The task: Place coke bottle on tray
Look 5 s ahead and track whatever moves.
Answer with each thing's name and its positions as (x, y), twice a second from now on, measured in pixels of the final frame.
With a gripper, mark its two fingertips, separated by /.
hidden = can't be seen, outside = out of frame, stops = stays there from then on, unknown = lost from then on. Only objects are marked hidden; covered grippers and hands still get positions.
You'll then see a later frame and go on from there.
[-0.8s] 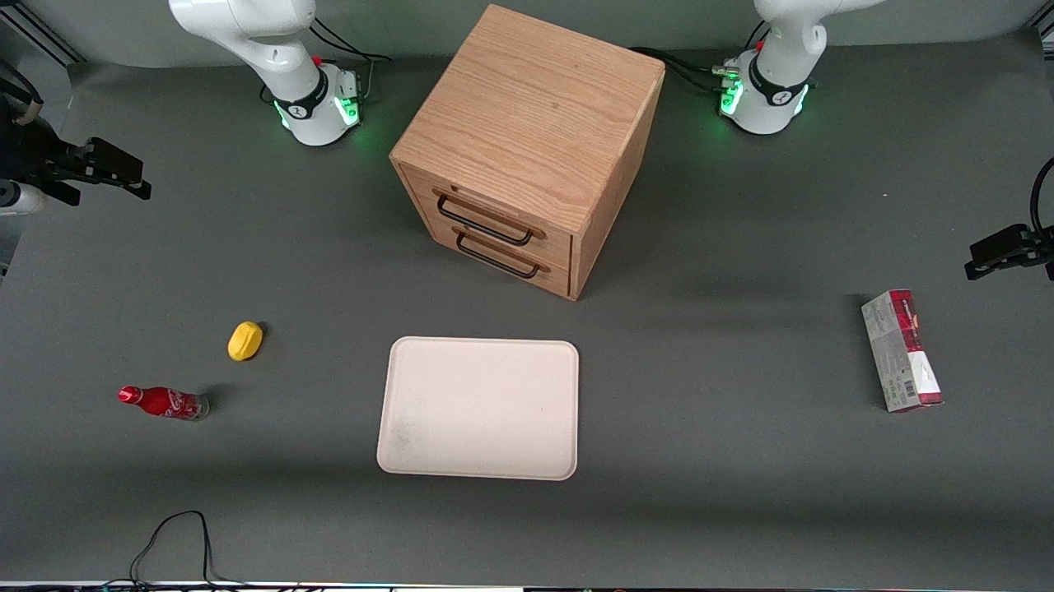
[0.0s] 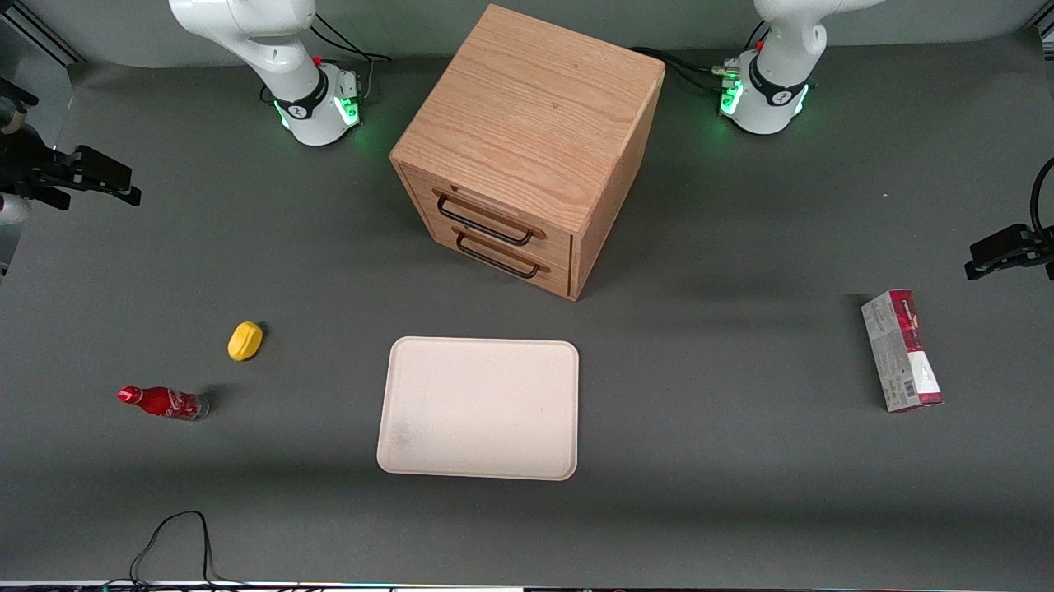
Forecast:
red coke bottle: (166, 403) (166, 403) (166, 403) (166, 403) (166, 403) (166, 403) (166, 403) (166, 403) (167, 397) (158, 363) (135, 297)
gripper: (73, 204)/(138, 200) (79, 210)/(142, 207) (96, 228)/(154, 224) (37, 266)/(93, 265) (56, 334)/(110, 333) (101, 376)/(151, 375) (110, 389)/(158, 386) (115, 395)/(157, 392) (131, 396)/(148, 395) (121, 362)/(139, 361) (82, 273)/(102, 271)

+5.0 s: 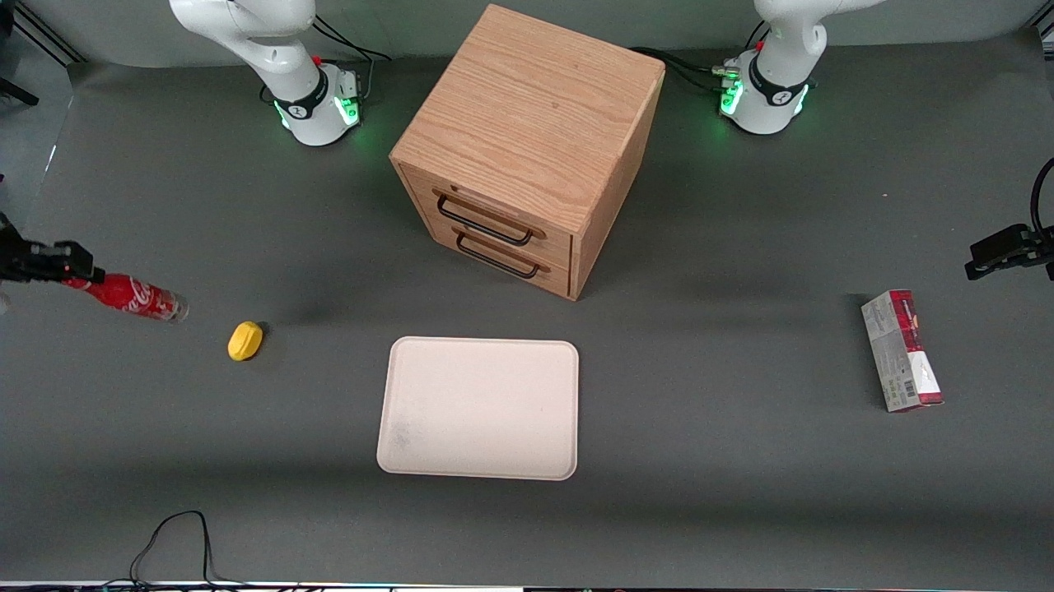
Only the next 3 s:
red coke bottle: (128, 294) (208, 322) (300, 365) (395, 420) stops
gripper: (83, 279)/(103, 277) (132, 275)/(152, 274) (288, 362)/(307, 363) (371, 408)/(388, 409) (374, 415)/(392, 416) (366, 416)/(397, 417) (330, 388)/(384, 390)

